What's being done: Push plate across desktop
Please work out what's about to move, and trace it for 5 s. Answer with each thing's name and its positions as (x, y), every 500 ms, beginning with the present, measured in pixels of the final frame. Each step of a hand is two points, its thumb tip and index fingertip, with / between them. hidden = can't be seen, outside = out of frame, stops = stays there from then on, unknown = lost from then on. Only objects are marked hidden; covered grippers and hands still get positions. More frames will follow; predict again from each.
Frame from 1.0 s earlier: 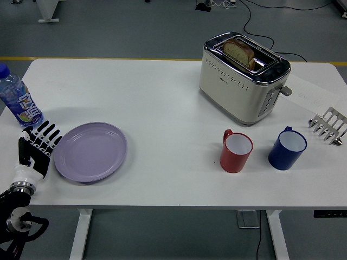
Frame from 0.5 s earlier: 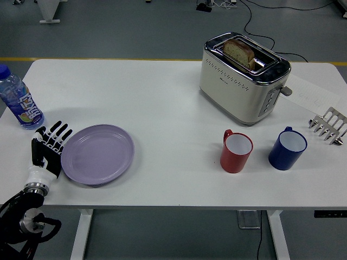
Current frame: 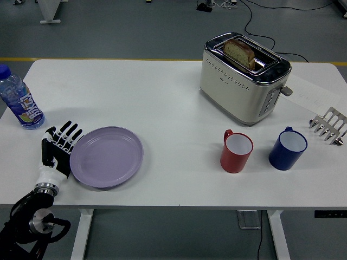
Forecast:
purple plate: (107, 157) (117, 160) (123, 162) (133, 165) (142, 167) (150, 168) (155, 170) stops
black and white robot hand: (54, 128)/(70, 122) (65, 129)/(81, 123) (71, 129)/(87, 123) (84, 129)/(101, 124) (96, 128)/(112, 124) (105, 127)/(121, 124) (110, 125)/(127, 122) (111, 121)/(127, 119) (93, 107)/(110, 103) (44, 98)/(63, 93) (13, 101)/(25, 96)

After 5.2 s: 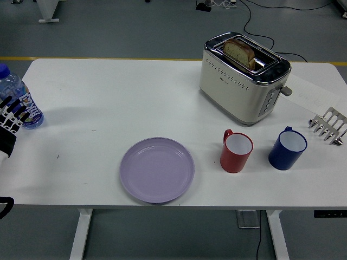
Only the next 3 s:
black and white robot hand: (0, 102)/(10, 97) (0, 104)/(4, 100) (0, 103)/(6, 100) (0, 102)/(10, 101) (0, 102)/(14, 101) (0, 111)/(14, 107) (0, 119)/(15, 113)

